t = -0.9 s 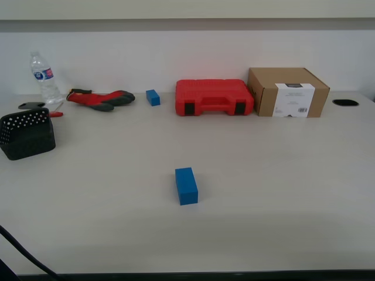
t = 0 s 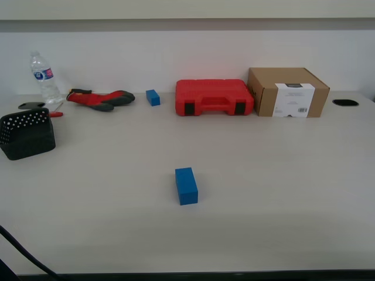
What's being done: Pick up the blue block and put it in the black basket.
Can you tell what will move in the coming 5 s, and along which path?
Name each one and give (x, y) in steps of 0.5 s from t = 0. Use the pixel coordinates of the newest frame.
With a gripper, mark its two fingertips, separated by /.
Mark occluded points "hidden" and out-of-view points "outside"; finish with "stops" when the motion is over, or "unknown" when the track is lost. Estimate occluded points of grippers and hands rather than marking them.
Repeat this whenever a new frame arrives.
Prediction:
blue block: (186, 186) (186, 186) (186, 186) (186, 186) (186, 186) (186, 186) (184, 161) (150, 142) (94, 130) (39, 118) (20, 117)
robot's left gripper: outside (146, 71)/(146, 71) (204, 146)/(204, 146) (195, 146)/(195, 146) (197, 172)/(198, 172) (175, 172)/(206, 171) (181, 205)/(195, 206) (101, 50)/(113, 56) (2, 111)/(18, 110) (17, 120)/(31, 118) (26, 126)/(38, 126)

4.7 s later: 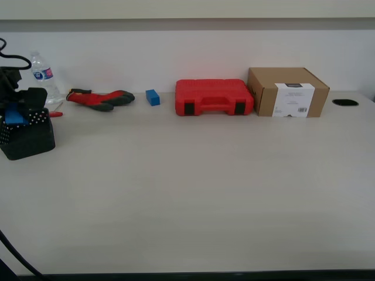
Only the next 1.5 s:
blue block: (16, 114) (23, 120) (29, 126) (35, 133)
robot's left gripper: (17, 118)/(31, 118) (24, 127)/(40, 126) (34, 130)/(34, 130) (33, 130)/(33, 130)

